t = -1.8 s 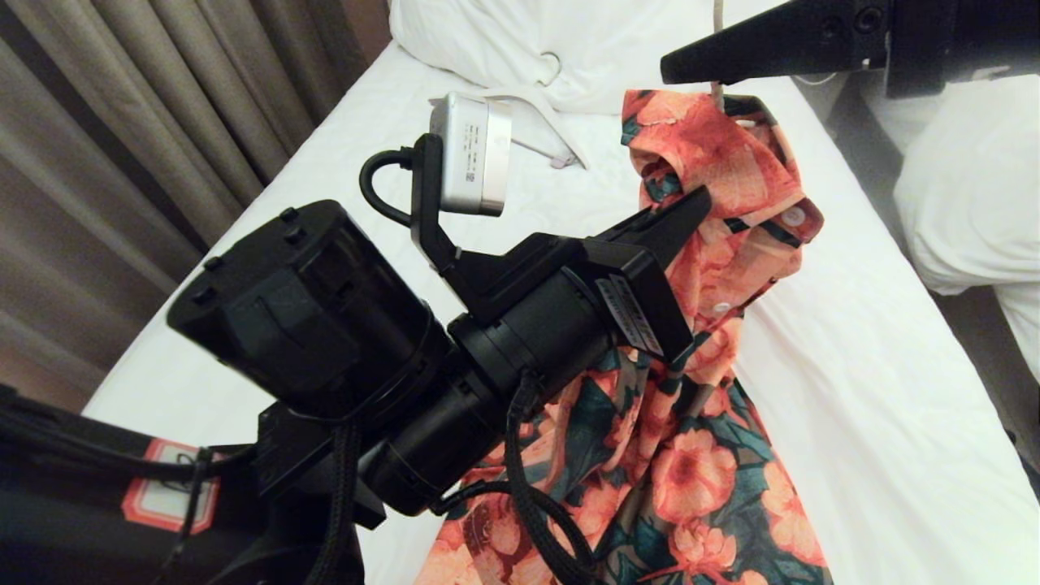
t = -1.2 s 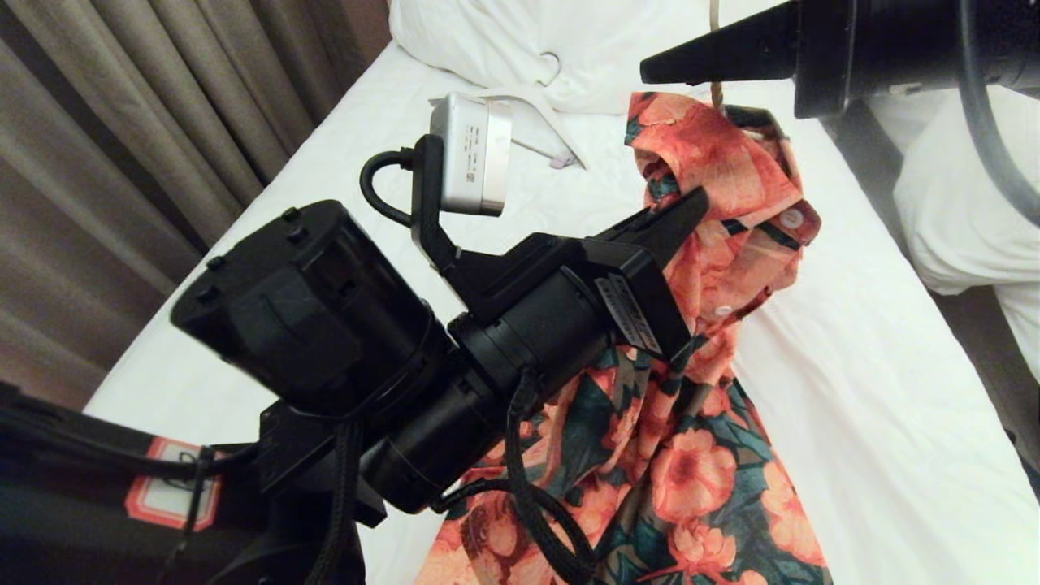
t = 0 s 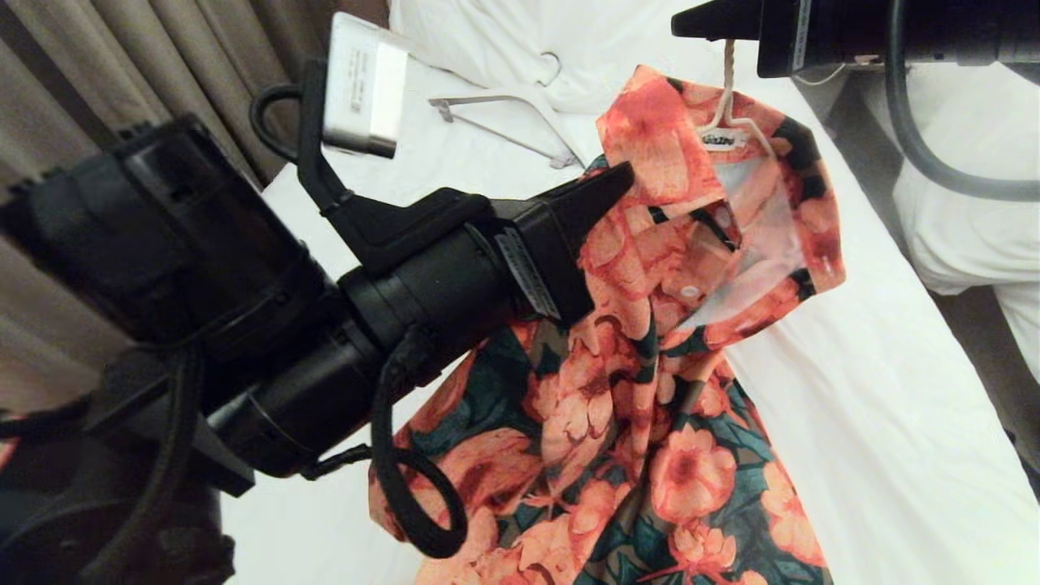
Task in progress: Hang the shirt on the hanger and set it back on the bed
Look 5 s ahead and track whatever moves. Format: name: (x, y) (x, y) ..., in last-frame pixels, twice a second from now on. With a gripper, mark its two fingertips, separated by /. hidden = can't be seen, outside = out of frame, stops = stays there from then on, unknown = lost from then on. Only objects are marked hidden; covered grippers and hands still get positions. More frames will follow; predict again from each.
orange floral shirt: (634, 384) (626, 380) (624, 377) (627, 374) (636, 354) (646, 329) (657, 304) (659, 266) (667, 237) (676, 213) (694, 192)
thin cream wire hanger: (700, 182) (708, 179) (707, 180) (716, 182) (725, 158) (734, 128) (743, 98) (745, 81) (752, 70) (760, 57) (773, 34)
robot's left gripper: (626, 179)/(629, 179) (585, 204)/(587, 204) (559, 199)/(616, 208) (451, 155)/(510, 154) (383, 89)/(384, 89) (381, 89)/(382, 88) (379, 86)/(380, 86) stops
robot's right gripper: (666, 7)/(670, 6) outside outside (699, 5)/(703, 4) (712, 27)/(716, 26) outside outside outside outside outside outside

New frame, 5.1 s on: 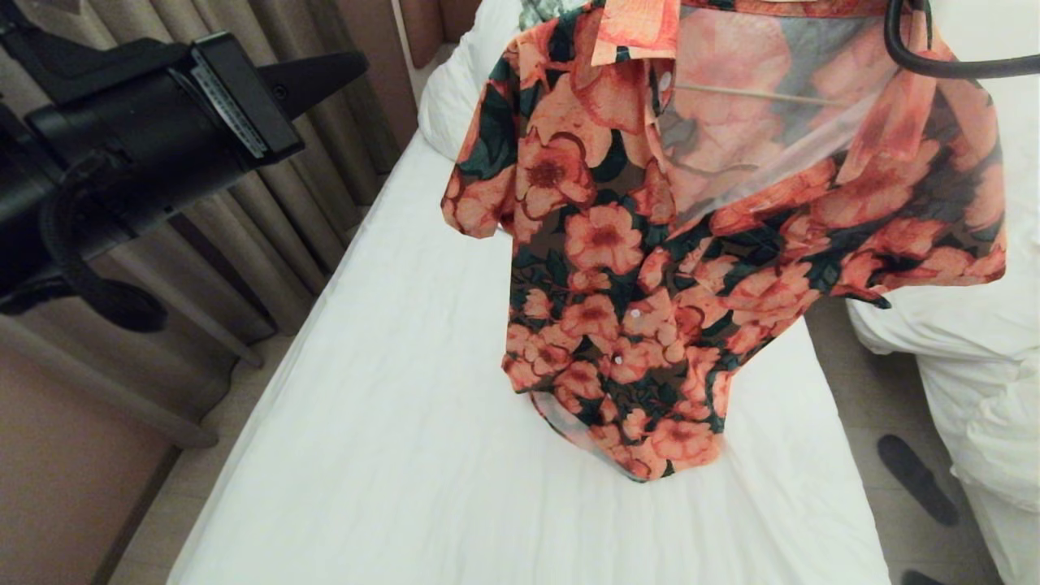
orange floral shirt: (699, 187) (710, 184) (712, 184) (708, 190) (693, 215) (685, 242) (689, 253) (688, 253) (690, 253) (686, 258) (678, 267)
thin cream wire hanger: (777, 28) (788, 22) (789, 21) (782, 34) (747, 76) (703, 119) (684, 136) (681, 137) (686, 137) (682, 148) (675, 159)
robot's left gripper: (368, 72)/(369, 72) (367, 73)/(368, 73) (367, 73)/(368, 73) (374, 76)/(375, 75) (506, 118)/(508, 118) (637, 246)/(639, 246) (599, 236)/(650, 239) (551, 217)/(631, 216) (550, 228)/(644, 238) (511, 190)/(608, 190) (522, 183)/(576, 184)

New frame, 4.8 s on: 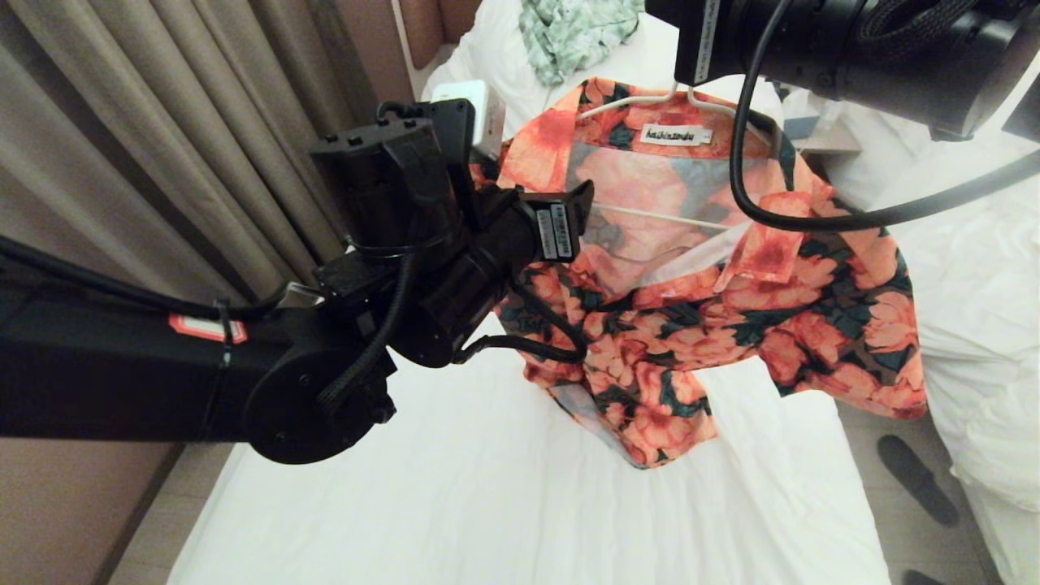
orange floral shirt: (682, 265) (672, 269) (647, 257) (644, 264) (681, 289) (689, 320) (658, 347) (636, 394) (632, 405) stops
thin cream wire hanger: (676, 158) (673, 160) (671, 152) (664, 163) (659, 173) (648, 185) (624, 183) (623, 233) (661, 332) (665, 402) (650, 413)
robot's left gripper: (512, 188)/(590, 190) (539, 181)/(541, 181) (447, 171)/(449, 171) (448, 190)/(450, 191) (429, 191)/(464, 194) (386, 170)/(432, 170) (375, 148)/(376, 148) stops
robot's right gripper: outside outside outside (660, 19)/(663, 18) (651, 37)/(654, 36) (631, 61)/(635, 60) (619, 87)/(623, 87) (641, 121)/(644, 121) (641, 245)/(644, 245) (635, 332)/(638, 332) (627, 357)/(658, 352)

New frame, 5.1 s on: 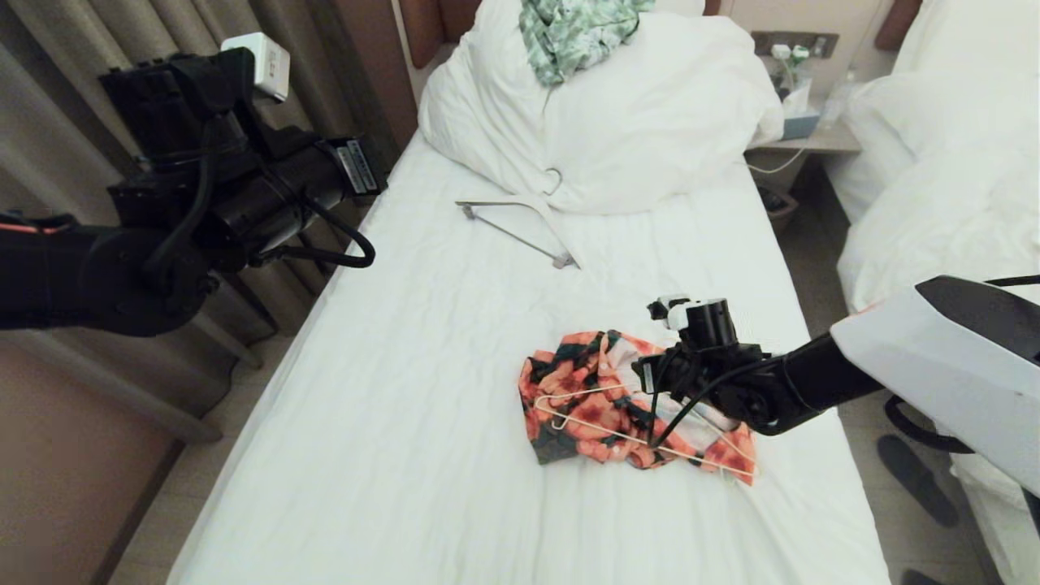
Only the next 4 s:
robot's left gripper: (371, 144)/(373, 144) (333, 148)/(335, 148) (267, 188)/(268, 188) (36, 213)/(38, 212) outside outside outside outside outside
robot's right gripper: (626, 364)/(664, 357) (657, 349)/(658, 349) (750, 330)/(752, 330) outside outside outside outside outside outside

